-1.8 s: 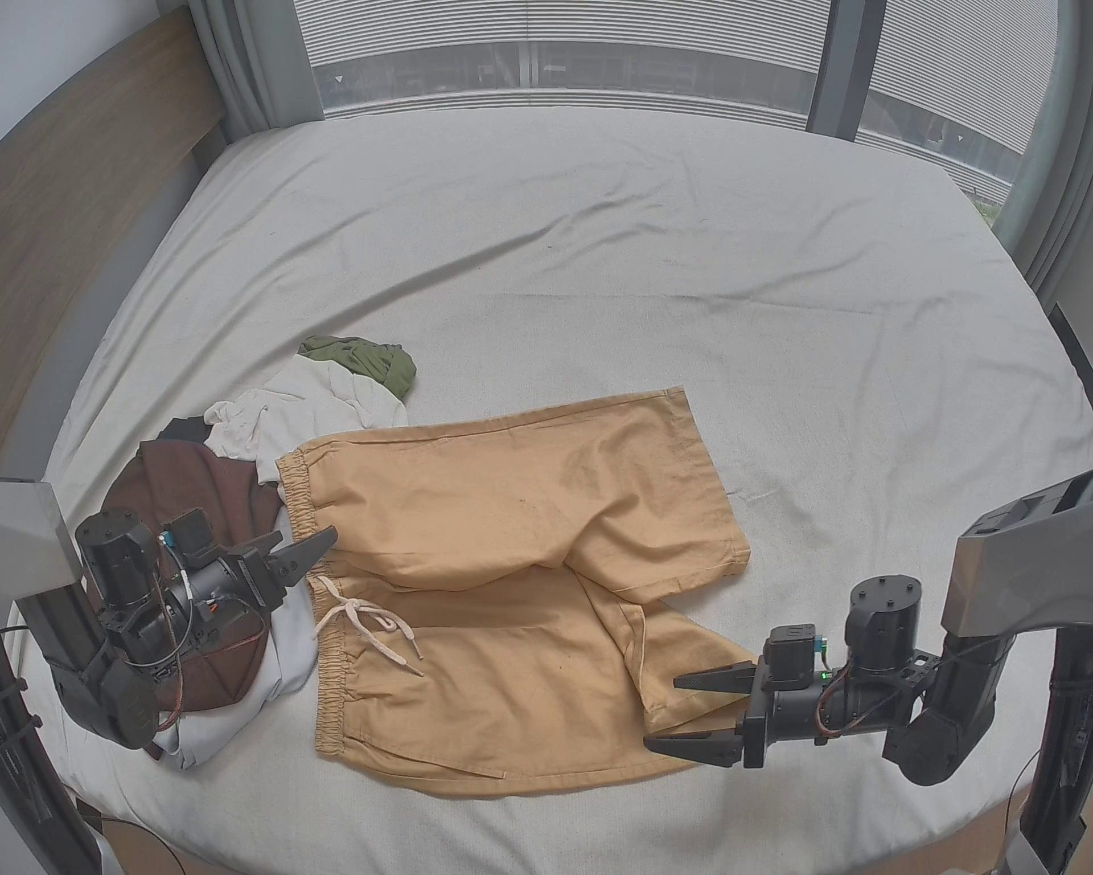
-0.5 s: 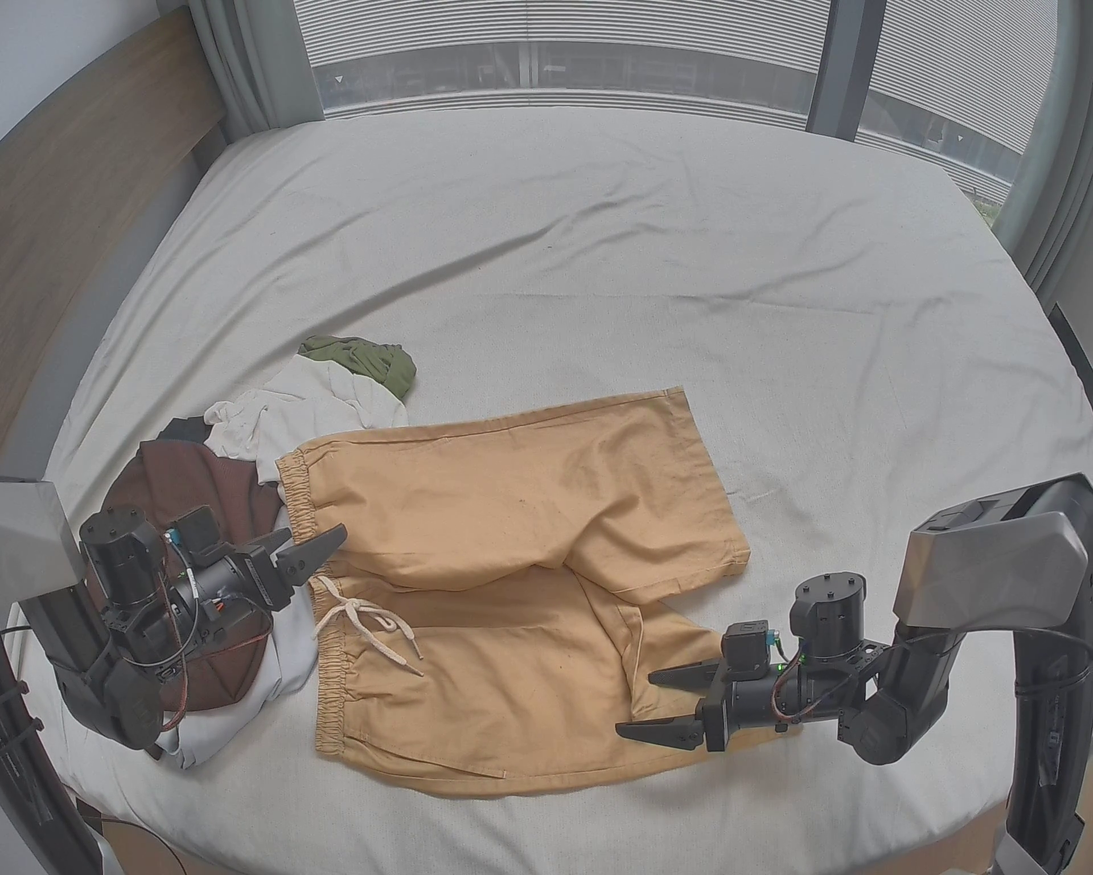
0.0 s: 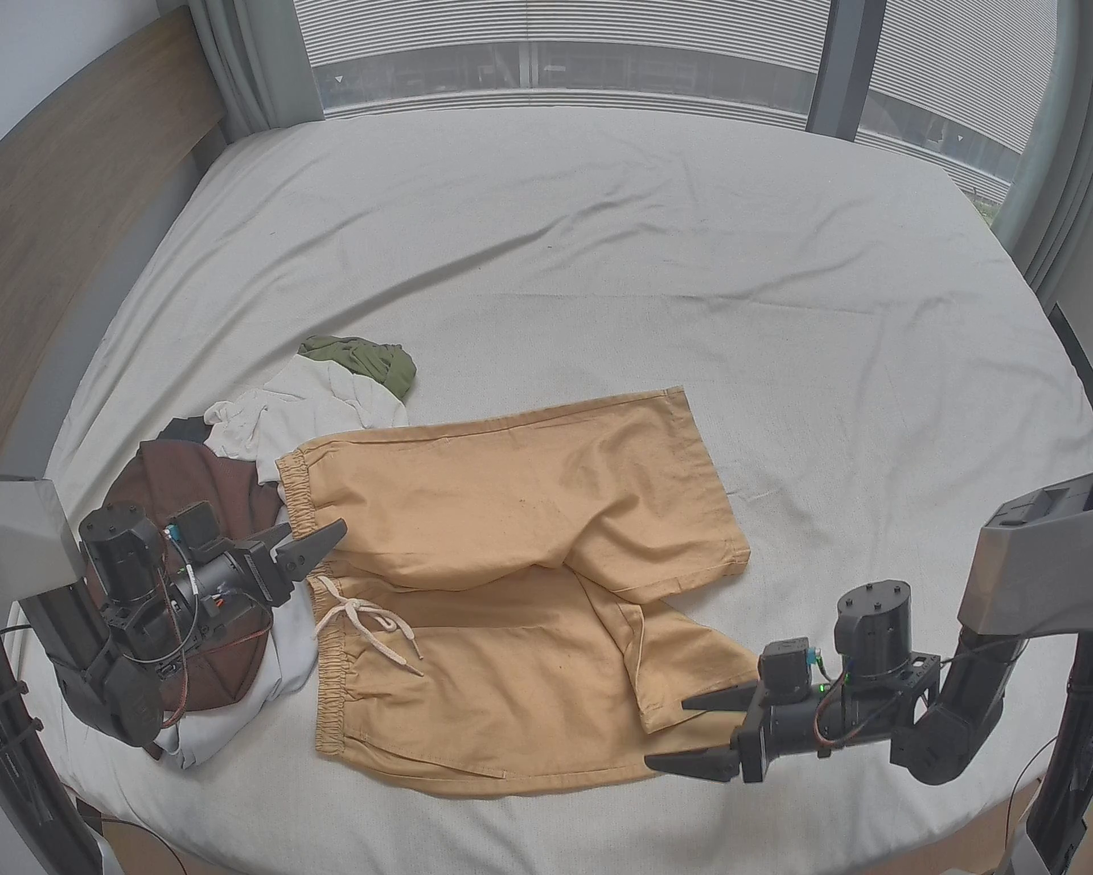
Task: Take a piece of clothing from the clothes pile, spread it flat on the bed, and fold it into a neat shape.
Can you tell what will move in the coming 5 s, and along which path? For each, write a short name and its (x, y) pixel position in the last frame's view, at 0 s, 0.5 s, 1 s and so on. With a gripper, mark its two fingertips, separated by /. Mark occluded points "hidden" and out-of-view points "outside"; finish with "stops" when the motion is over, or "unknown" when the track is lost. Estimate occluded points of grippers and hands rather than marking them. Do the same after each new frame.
robot's right gripper: (648, 761)/(687, 707) (621, 781)/(668, 737) (594, 734)/(647, 697) (601, 718)/(657, 685) (642, 691)/(645, 689) (685, 645)/(688, 644) (675, 662)/(679, 660) (640, 651)/(702, 624) (648, 661)/(709, 629) (649, 639)/(707, 610) (686, 623)/(690, 621)

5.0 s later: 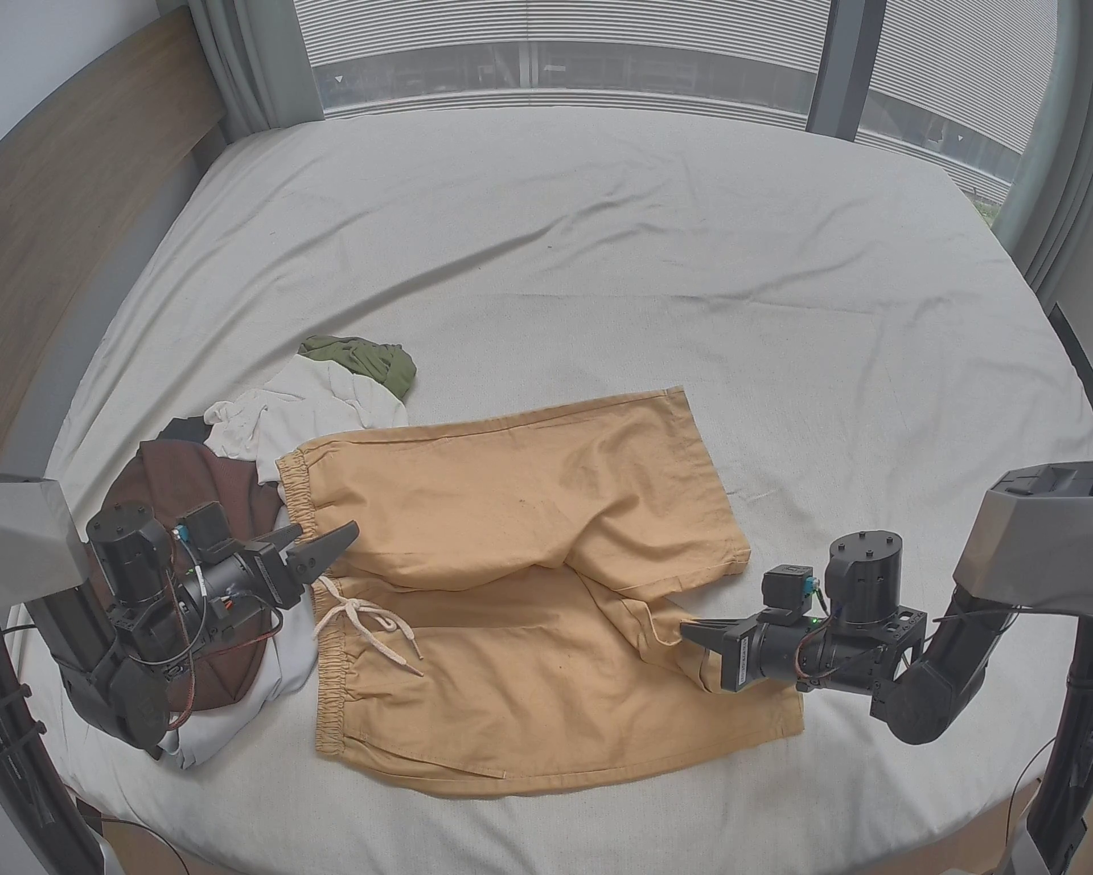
robot's left gripper: (300, 526)/(353, 527) (299, 525)/(353, 526) (300, 542)/(353, 543) (296, 583)/(347, 585) (293, 661)/(345, 666) (313, 725)/(365, 727) (323, 738)/(376, 741) (348, 736)/(352, 736) stops
robot's right gripper: (686, 623)/(690, 621) (736, 560)/(740, 559) (743, 521)/(746, 520) (737, 508)/(791, 501) (740, 505)/(794, 497) (738, 504)/(792, 496) (738, 505)/(792, 497) (743, 560)/(798, 551) (762, 661)/(819, 644) (755, 715)/(809, 695) (751, 723)/(787, 710)

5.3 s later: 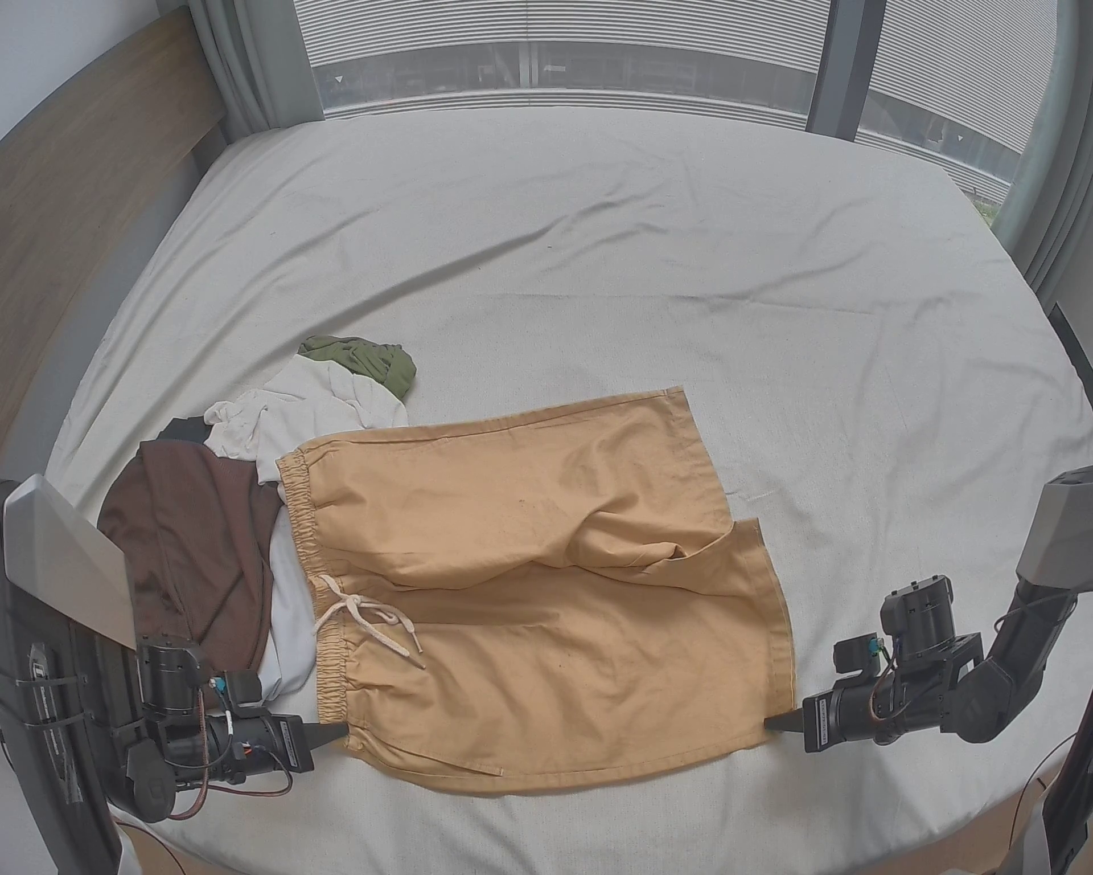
tan drawstring shorts: (538, 596) (535, 610) (536, 622) (536, 610) (540, 573) (540, 547) (539, 534) (538, 526) (538, 515) (537, 502) (535, 490)
robot's left gripper: (338, 725)/(342, 725) (321, 757)/(325, 757) (307, 776)/(311, 777) (300, 719)/(304, 720) (312, 652)/(315, 652) (305, 581)/(308, 579) (299, 544)/(301, 542) (297, 537)/(300, 535) (288, 519)/(291, 516) (286, 501)/(289, 498) (279, 482)/(281, 479)
robot's right gripper: (767, 721)/(770, 720) (768, 753)/(772, 752) (783, 771)/(786, 769) (773, 728)/(776, 726) (761, 640)/(764, 638) (742, 563)/(744, 563) (738, 499)/(740, 499) (733, 449)/(735, 449) (725, 390)/(728, 390) (706, 363)/(709, 364) (683, 353)/(686, 354)

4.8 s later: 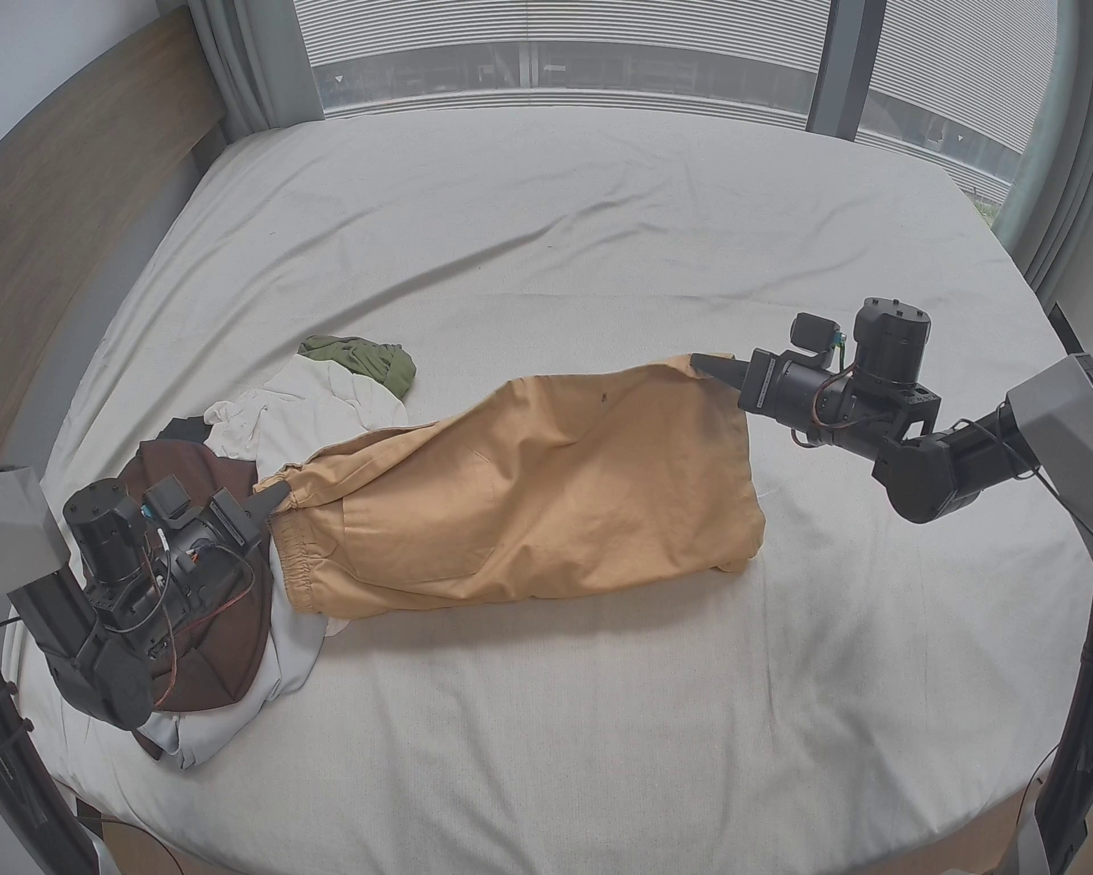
tan drawstring shorts: (536, 494) (528, 491) (509, 506) stops
robot's left gripper: (280, 486)/(283, 483) (280, 484)/(283, 481) (248, 485)/(280, 440) (267, 496)/(301, 453) (286, 518)/(321, 476) stops
robot's right gripper: (692, 356)/(695, 357) (678, 351)/(681, 352) (661, 353)/(710, 365) (684, 455)/(740, 468) (679, 539)/(741, 547) (661, 571)/(726, 580) (654, 577)/(718, 588) (661, 539)/(726, 557) (673, 512)/(735, 538) (665, 506)/(726, 537) (657, 502)/(717, 535)

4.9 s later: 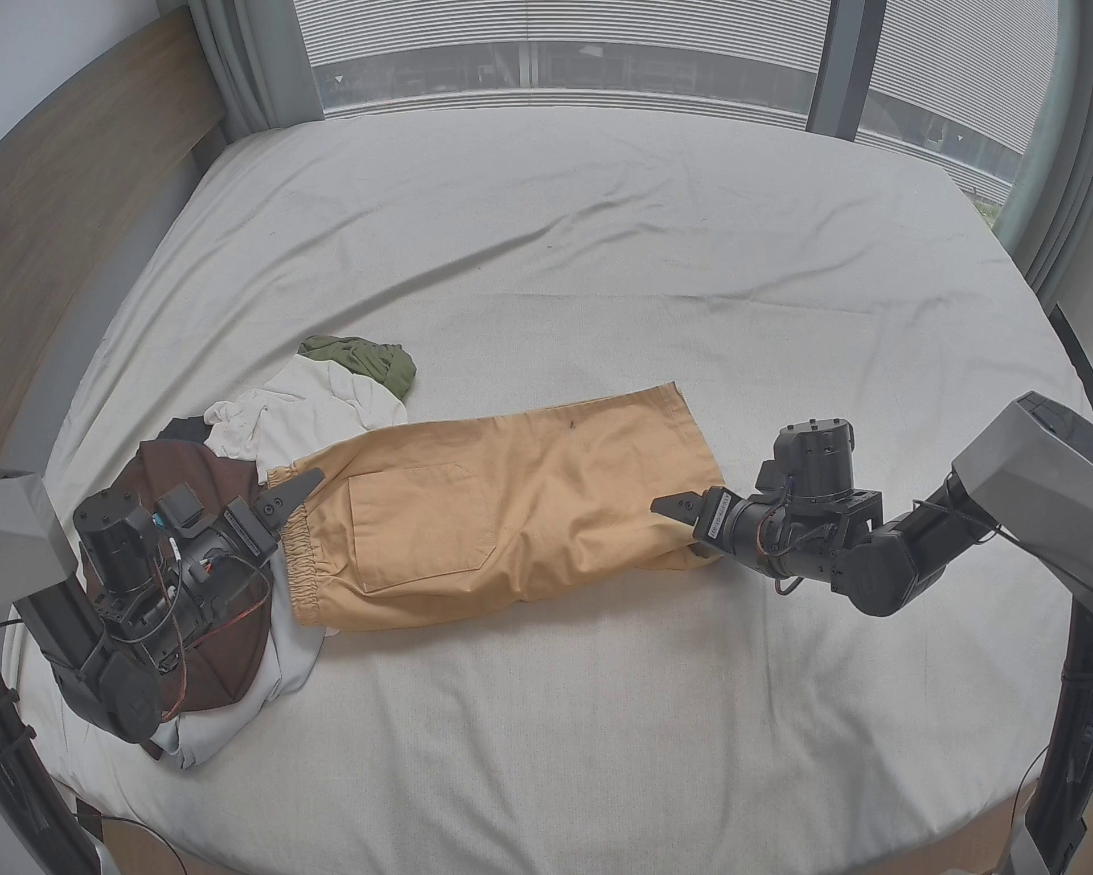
tan drawstring shorts: (504, 506) (520, 520) (537, 535) (561, 554) (592, 574) (611, 587) stops
robot's left gripper: (283, 516)/(319, 474) (285, 517)/(320, 475) (286, 517)/(321, 476) (287, 519)/(323, 478) (312, 546)/(351, 508) (328, 564)/(369, 529) (336, 591)/(381, 560) (374, 651)/(428, 629) (403, 669)/(458, 643) (429, 638)/(469, 591) (418, 612)/(455, 560)
robot's right gripper: (657, 502)/(717, 534) (691, 535)/(696, 538) (716, 555)/(720, 556) (769, 585)/(774, 586) (810, 623)/(815, 624) (781, 645)/(833, 649) (717, 709)/(785, 699) (684, 647)/(750, 639) (710, 546)/(760, 559) (724, 530)/(770, 546) (723, 539)/(770, 553)

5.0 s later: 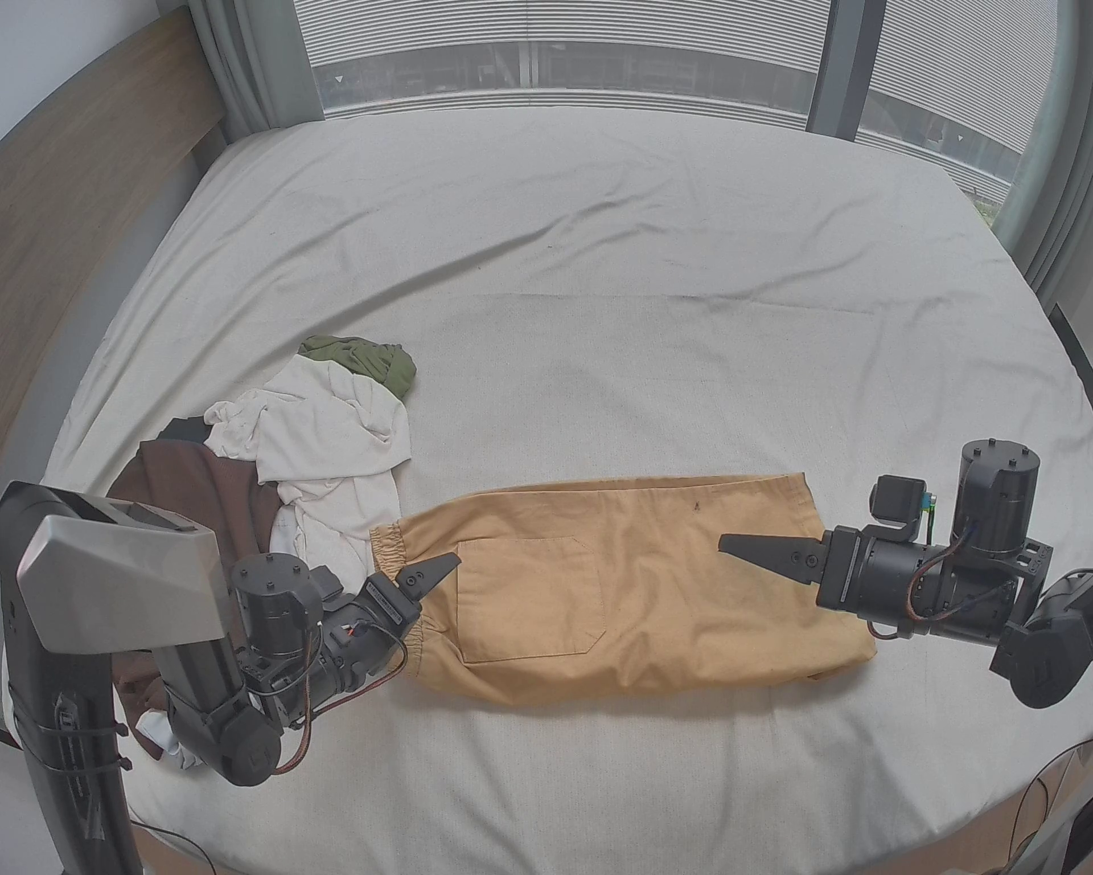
tan drawstring shorts: (617, 588) (617, 588) (596, 593) (536, 598) (560, 601) (593, 599) (615, 598) (635, 598) (651, 599) stops
robot's left gripper: (418, 612)/(455, 560) (426, 602)/(432, 595) (380, 595)/(387, 589) (315, 580)/(321, 574) (383, 577)/(390, 573) (479, 573)/(487, 570) (567, 557)/(576, 554) (630, 572)/(640, 569) (660, 587)/(670, 584) (628, 587)/(693, 570) (532, 563)/(596, 543)
robot's right gripper: (723, 539)/(770, 553) (722, 545)/(769, 558) (718, 563)/(766, 574) (715, 571)/(763, 581) (712, 569)/(760, 579) (718, 537)/(761, 548) (736, 485)/(772, 503) (746, 463)/(780, 485) (749, 457)/(782, 479) (747, 462)/(781, 484) (740, 485)/(775, 503)

